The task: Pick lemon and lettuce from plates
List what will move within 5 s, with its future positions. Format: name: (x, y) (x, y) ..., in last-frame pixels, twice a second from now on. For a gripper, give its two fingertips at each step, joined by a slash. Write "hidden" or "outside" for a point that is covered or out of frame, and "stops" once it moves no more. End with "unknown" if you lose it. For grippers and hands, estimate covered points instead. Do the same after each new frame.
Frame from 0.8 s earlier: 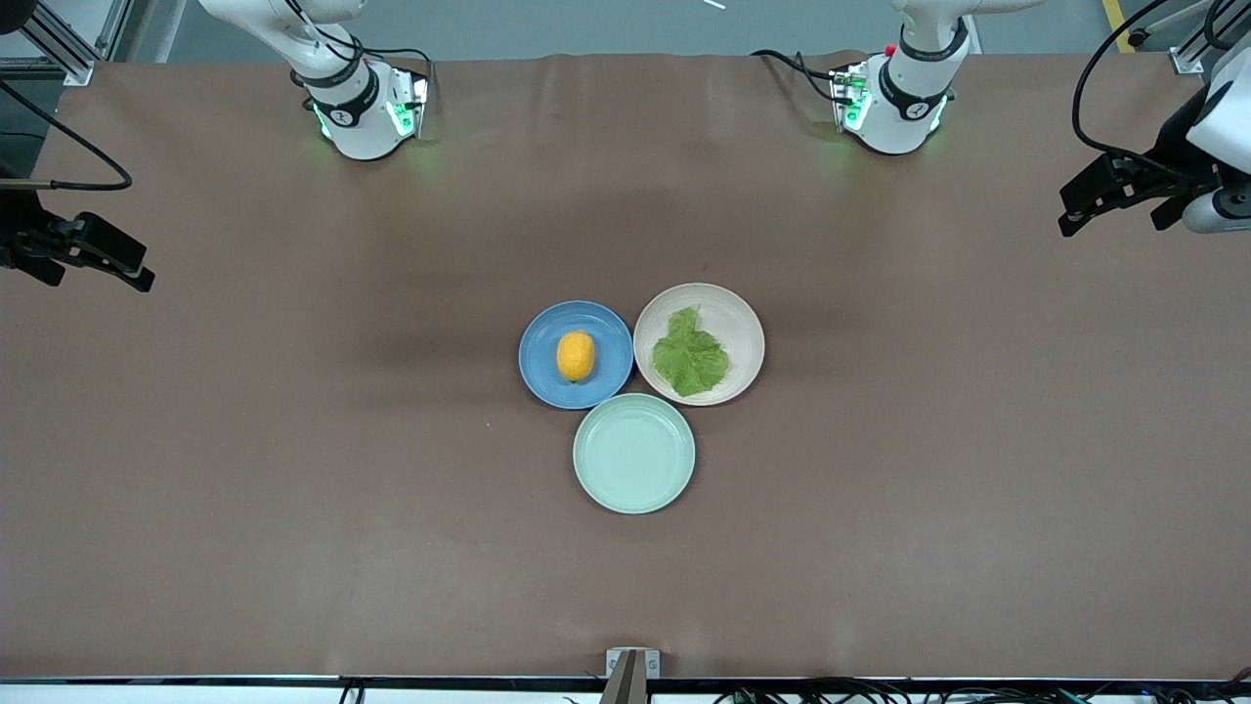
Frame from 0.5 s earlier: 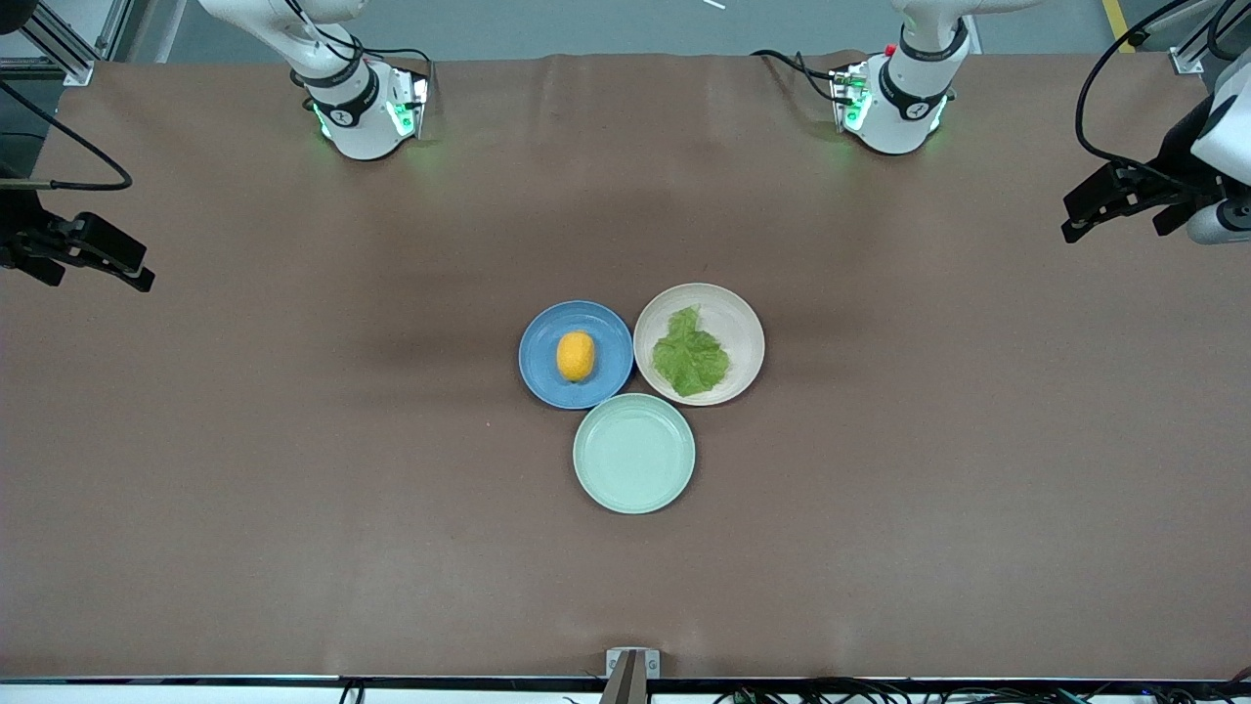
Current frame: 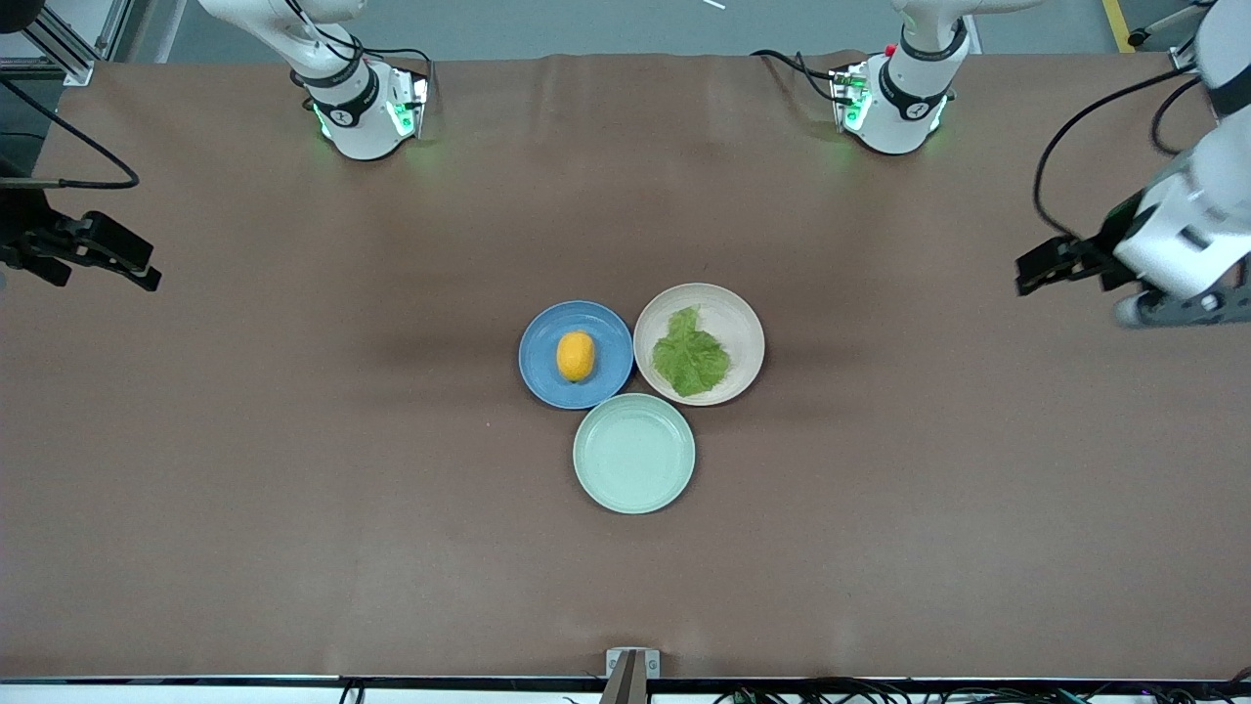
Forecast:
yellow lemon: (575, 356) (575, 356) (575, 356) (575, 356) (575, 356) (575, 356) (575, 356) (575, 356) (520, 354) (329, 362) (237, 375)
green lettuce leaf: (690, 354) (690, 354) (690, 354) (690, 354) (690, 354) (690, 354) (737, 356) (850, 379) (902, 399) stops
robot's left gripper: (1024, 287)/(1101, 283) (856, 351)/(920, 337) (732, 357)/(780, 328) (683, 370)/(716, 336) (681, 359)/(710, 329) (692, 348)/(701, 338) (720, 345)/(722, 343) (866, 377)/(868, 375) (901, 401)/(903, 399) (901, 421)/(925, 389) (960, 422)/(1000, 374)
robot's right gripper: (71, 279)/(154, 283) (159, 276)/(243, 269) (350, 245)/(427, 237) (493, 301)/(556, 292) (543, 329)/(598, 324) (548, 344)/(600, 343) (547, 358)/(597, 358) (563, 356)/(595, 355) (529, 351)/(564, 351) (296, 358)/(336, 357) (213, 379)/(248, 377)

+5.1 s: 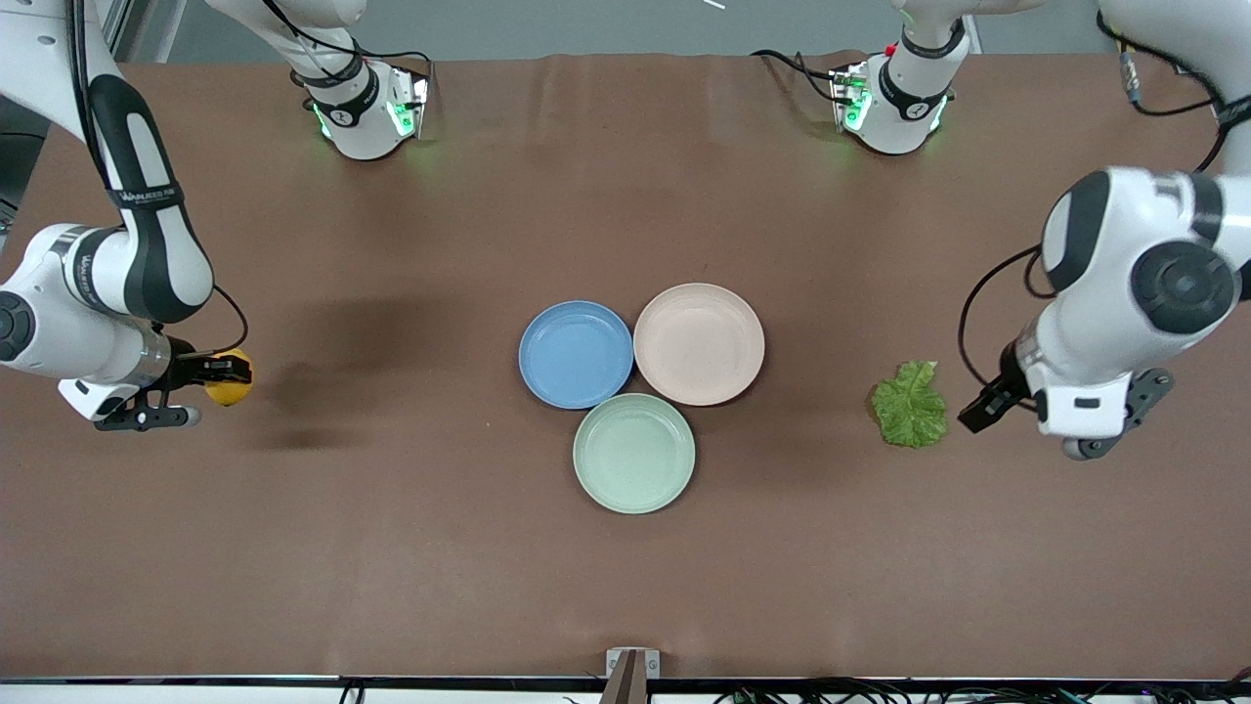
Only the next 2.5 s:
robot's left gripper: (970, 415)/(1016, 370) (1042, 333)/(1118, 308) (1051, 263)/(1135, 251) (1048, 232)/(1129, 222) (1050, 227)/(1132, 218) (1068, 221)/(1151, 210)
robot's right gripper: (210, 379)/(245, 377) (206, 392)/(238, 390) (213, 397)/(246, 395) (160, 379)/(217, 375) (137, 294)/(206, 290) (119, 263)/(194, 260)

